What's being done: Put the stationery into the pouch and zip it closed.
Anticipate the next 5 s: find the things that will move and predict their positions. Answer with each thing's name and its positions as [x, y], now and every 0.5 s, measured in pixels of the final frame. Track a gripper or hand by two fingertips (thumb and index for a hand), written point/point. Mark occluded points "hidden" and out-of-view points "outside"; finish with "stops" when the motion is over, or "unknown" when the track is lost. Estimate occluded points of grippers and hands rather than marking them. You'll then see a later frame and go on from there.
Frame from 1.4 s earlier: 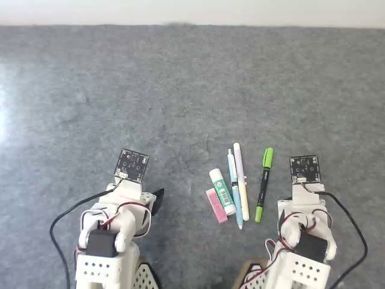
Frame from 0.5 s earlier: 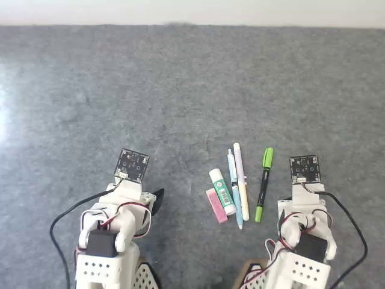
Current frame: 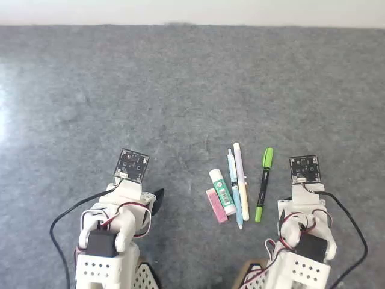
blue-trimmed mesh pouch: hidden hidden hidden [218, 125] [215, 143] [203, 146] stops
left gripper: [137, 182]/[164, 189] [137, 182]/[164, 189] [137, 182]/[164, 189] [137, 182]/[164, 189] [138, 182]/[164, 189] [138, 182]/[164, 189] [137, 182]/[164, 189] [137, 182]/[164, 189] [114, 174]/[139, 176] [46, 184]/[66, 174] [6, 173]/[18, 159]
right gripper: [291, 197]/[302, 196] [292, 198]/[303, 197] [293, 198]/[303, 197] [293, 198]/[304, 197] [293, 198]/[304, 197] [293, 198]/[304, 197] [292, 199]/[303, 197] [269, 200]/[280, 194] [205, 201]/[218, 188] [178, 214]/[193, 199] [171, 226]/[187, 214]
human hand: outside outside outside [205, 173]/[191, 155] [194, 159]/[158, 142] [131, 158]/[125, 138] outside outside outside outside outside

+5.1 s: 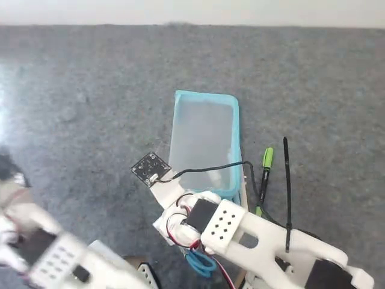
blue-trimmed mesh pouch: [203, 146] [203, 146] [203, 146] [203, 146] [212, 130] [214, 123] [216, 124] [218, 127] [217, 130] [217, 134] [213, 136]
left gripper: [0, 170]/[10, 155] [2, 170]/[17, 158] [5, 171]/[25, 160] [7, 172]/[33, 163] [60, 151]/[91, 151] [113, 150]/[147, 155] [137, 151]/[173, 156] [139, 148]/[176, 152] [141, 148]/[176, 153] [143, 148]/[177, 153] [158, 153]/[169, 155]
right gripper: [170, 229]/[186, 217] [173, 228]/[186, 218] [177, 226]/[186, 219] [180, 225]/[186, 220] [203, 187]/[209, 183] [210, 167]/[216, 163] [209, 169]/[215, 164] [208, 173]/[214, 169] [205, 176]/[211, 171] [203, 178]/[209, 173] [198, 182]/[204, 177]

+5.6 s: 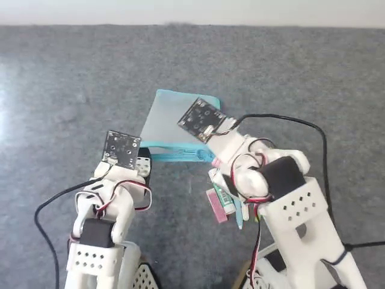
blue-trimmed mesh pouch: [179, 126] [169, 123] [166, 125] [162, 121] [149, 120] [149, 120] [149, 120] [151, 120] [155, 119] [169, 118] [178, 119]
green and black marker: [263, 185] [263, 185] [263, 185] [263, 185] [263, 185] [263, 185] [267, 177] [252, 162] [207, 169] [193, 153] [179, 135]
left gripper: [138, 145]/[145, 148] [127, 142]/[134, 145] [124, 139]/[131, 144] [120, 133]/[129, 140] [106, 133]/[115, 140] [106, 133]/[115, 140] [107, 133]/[116, 140] [109, 134]/[119, 141] [117, 134]/[126, 141] [133, 137]/[141, 145] [142, 139]/[150, 147]
right gripper: [220, 169]/[226, 164] [233, 161]/[239, 156] [227, 177]/[235, 171] [227, 204]/[242, 193] [254, 182]/[271, 177] [256, 186]/[269, 184] [264, 180]/[271, 179] [252, 170]/[259, 166] [207, 175]/[213, 170] [196, 161]/[202, 155] [184, 150]/[194, 142]

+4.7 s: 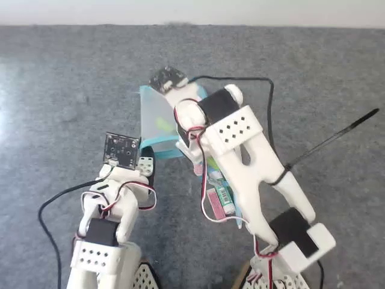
blue-trimmed mesh pouch: [176, 119] [178, 119] [177, 120] [173, 122] [168, 123] [168, 123] [168, 123] [168, 123] [167, 121] [165, 119] [164, 119]
green and black marker: [188, 144] [174, 129] [166, 121] [163, 116] [159, 111] [159, 111] [159, 111] [159, 111] [158, 110] stops
pastel purple and cream pen: hidden hidden hidden hidden [241, 181] [244, 181] [254, 178] [222, 162] [199, 174] [195, 178] [196, 181]
left gripper: [140, 138]/[148, 146] [143, 140]/[151, 147] [140, 140]/[148, 147] [133, 140]/[140, 146] [125, 140]/[133, 146] [125, 140]/[133, 146] [125, 140]/[133, 146] [125, 140]/[133, 146] [124, 134]/[132, 141] [122, 130]/[131, 138] [122, 129]/[131, 137]
right gripper: [191, 153]/[197, 148] [179, 148]/[192, 138] [189, 156]/[204, 146] [213, 173]/[228, 166] [236, 190]/[251, 186] [241, 189]/[250, 187] [253, 184]/[261, 182] [228, 174]/[235, 169] [210, 187]/[216, 181] [206, 191]/[212, 184] [206, 193]/[213, 186]

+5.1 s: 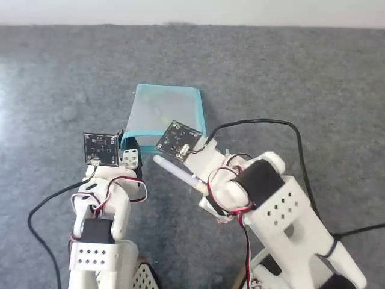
blue-trimmed mesh pouch: [164, 119] [164, 119] [163, 117] [162, 118] [162, 118] [162, 118] [162, 118] [162, 118] [162, 118] [162, 118] [174, 119]
green and black marker: [156, 108] [156, 108] [159, 104] [161, 103] [163, 103] [163, 104] [163, 104] [163, 104] [163, 104] [163, 104] [172, 102]
pastel purple and cream pen: [196, 184] [205, 172] [180, 136] [163, 118] [157, 113] [157, 111] [157, 112] [158, 112] [158, 112] [158, 113] [167, 112]
light blue pen: [235, 188] [235, 188] [235, 188] [235, 188] [235, 188] [235, 188] [235, 183] [236, 173] [236, 164] [197, 190] [205, 181]
left gripper: [122, 129]/[131, 137] [122, 129]/[131, 137] [123, 131]/[131, 139] [123, 132]/[131, 139] [123, 132]/[131, 140] [123, 132]/[131, 140] [123, 132]/[131, 140] [123, 132]/[131, 140] [123, 132]/[131, 140] [123, 134]/[132, 142] [138, 137]/[146, 145]
right gripper: [206, 195]/[212, 188] [214, 185]/[220, 179] [189, 151]/[197, 144] [174, 139]/[187, 129] [200, 178]/[215, 168] [224, 200]/[239, 193] [229, 192]/[243, 187] [233, 184]/[244, 179] [238, 176]/[245, 171] [203, 199]/[209, 193] [210, 190]/[215, 184]

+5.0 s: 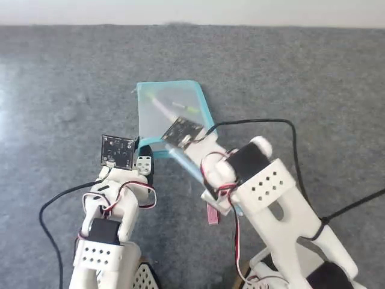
light blue pen: [205, 181] [210, 184] [203, 173] [191, 146] [183, 134] stops
green and white glue stick: hidden hidden [223, 187] [223, 187] [223, 187] [223, 187] hidden hidden [232, 180] [248, 179] [248, 180]
right gripper: [210, 190]/[215, 184] [214, 193]/[220, 187] [206, 181]/[212, 175] [190, 151]/[198, 144] [177, 137]/[192, 125] [209, 189]/[225, 179] [214, 199]/[231, 191] [218, 194]/[234, 188] [229, 190]/[242, 184] [249, 188]/[259, 179] [245, 187]/[256, 178]

